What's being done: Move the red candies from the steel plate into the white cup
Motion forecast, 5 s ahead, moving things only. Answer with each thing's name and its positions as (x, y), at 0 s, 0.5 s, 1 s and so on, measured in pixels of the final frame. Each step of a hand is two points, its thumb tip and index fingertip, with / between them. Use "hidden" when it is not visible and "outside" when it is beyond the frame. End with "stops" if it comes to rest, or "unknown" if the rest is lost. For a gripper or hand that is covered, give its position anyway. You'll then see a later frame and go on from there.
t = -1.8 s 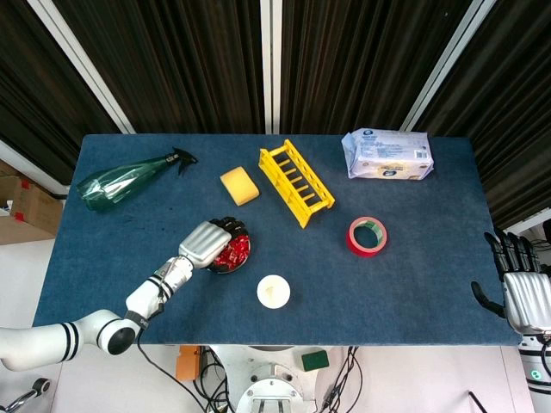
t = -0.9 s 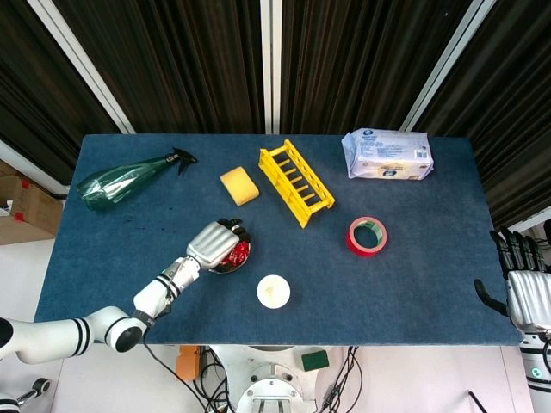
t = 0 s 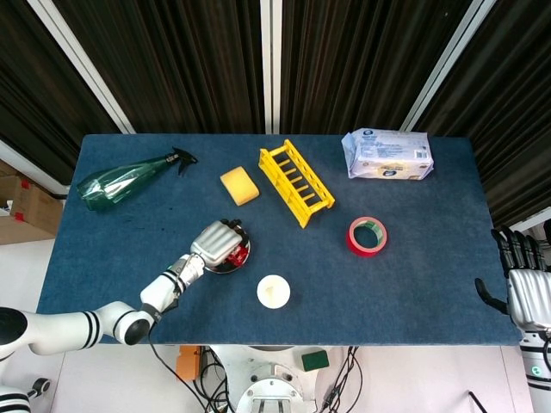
red wrapped candy: (242, 254) (240, 256) (254, 258) (258, 259) (257, 259) hidden hidden hidden hidden (257, 259) (257, 259)
red wrapped candy: hidden hidden (228, 250) (229, 250) (236, 260) (252, 274) (266, 284) (271, 291) (273, 296) stops
left robot hand: (232, 266)/(244, 247) (232, 265)/(238, 250) (227, 261)/(235, 248) (227, 259)/(236, 246) (234, 270)/(244, 256) (249, 285)/(260, 271) (265, 296)/(275, 282) (271, 300)/(281, 286) (262, 293)/(274, 277) (222, 268)/(238, 244) (205, 261)/(220, 229)

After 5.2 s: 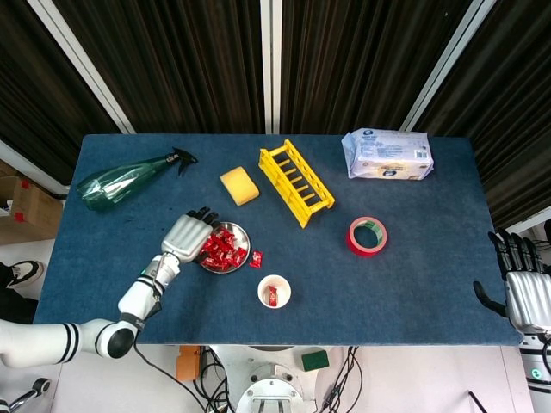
red wrapped candy: (208, 239) (209, 241) (209, 242) (209, 243) (210, 244) (218, 257) (251, 289) (269, 290) (275, 289) stops
left robot hand: (204, 257)/(218, 227) (206, 255)/(215, 230) (206, 253)/(214, 232) (206, 252)/(213, 237) (207, 253)/(213, 238) (216, 265)/(222, 252) (245, 297)/(253, 284) (263, 296)/(273, 280) (268, 294)/(287, 268) (222, 265)/(239, 238) (205, 260)/(217, 234)

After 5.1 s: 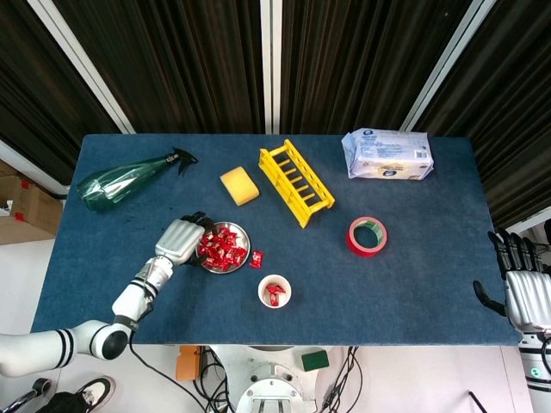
red wrapped candy: (208, 237) (208, 237) (208, 237) (208, 240) (210, 241) (221, 244) (257, 286) (275, 285) (280, 290) stops
left robot hand: (204, 260)/(215, 234) (202, 251)/(209, 230) (203, 247)/(209, 230) (205, 248)/(212, 232) (208, 248)/(214, 234) (220, 260)/(230, 241) (252, 293)/(259, 279) (269, 293)/(275, 279) (268, 288)/(280, 266) (238, 274)/(250, 248) (213, 264)/(221, 239)

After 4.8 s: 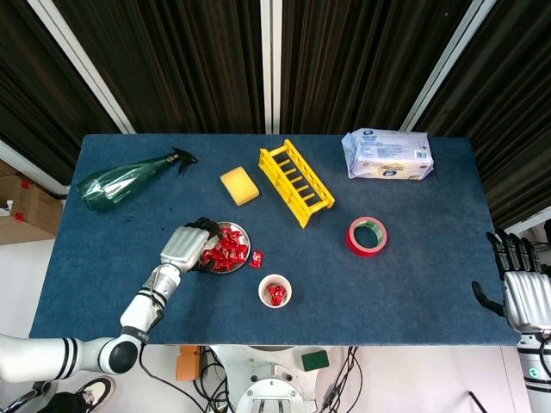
red wrapped candy: (226, 234) (226, 234) (226, 234) (226, 240) (225, 246) (223, 247) (223, 248) (240, 262) (274, 278) (282, 283) (273, 286)
left robot hand: (212, 263)/(220, 238) (215, 264)/(222, 241) (220, 262)/(227, 239) (222, 260)/(228, 240) (224, 259)/(227, 242) (225, 258)/(228, 244) (226, 257)/(229, 244) (236, 269)/(242, 255) (269, 286)/(275, 270) (277, 291)/(282, 276) (269, 285)/(279, 264)

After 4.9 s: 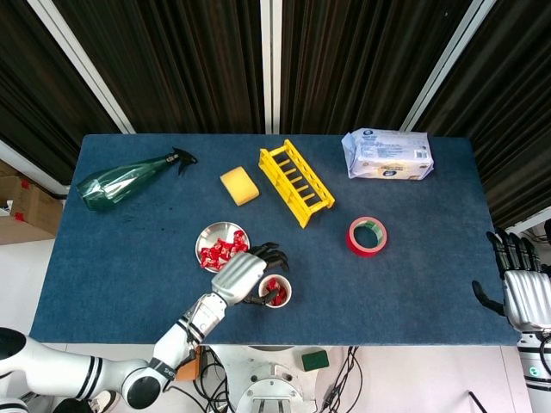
red wrapped candy: (219, 247) hidden hidden (219, 247) (218, 247) (215, 249) (211, 252) (222, 259) (256, 275) (280, 289) (279, 295)
left robot hand: (276, 292)/(288, 270) (238, 259)/(247, 240) (222, 260)/(230, 238) (213, 259)/(219, 237) (213, 257)/(217, 239) (215, 256)/(217, 242) (215, 256)/(216, 242) (224, 263)/(226, 248) (250, 284)/(255, 268) (273, 297)/(279, 282) (270, 295)/(282, 272)

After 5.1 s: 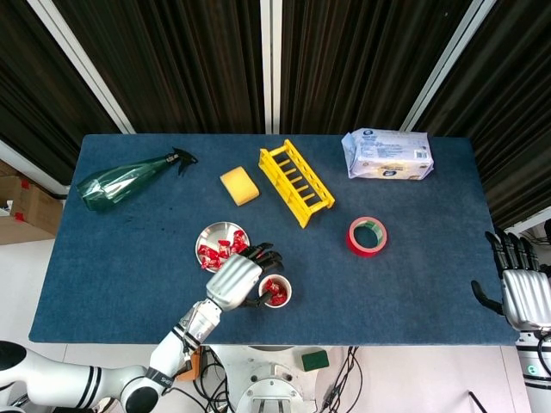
red wrapped candy: (224, 249) (224, 249) (224, 249) (224, 249) (222, 250) (221, 251) (219, 250) (236, 261) (265, 281) (278, 289) (279, 288)
left robot hand: (269, 294)/(282, 269) (220, 269)/(229, 244) (212, 261)/(222, 237) (218, 259)/(227, 237) (220, 258)/(227, 239) (221, 258)/(225, 242) (220, 258)/(223, 242) (233, 268)/(238, 253) (261, 288)/(268, 274) (274, 296)/(286, 277) (255, 282)/(269, 258)

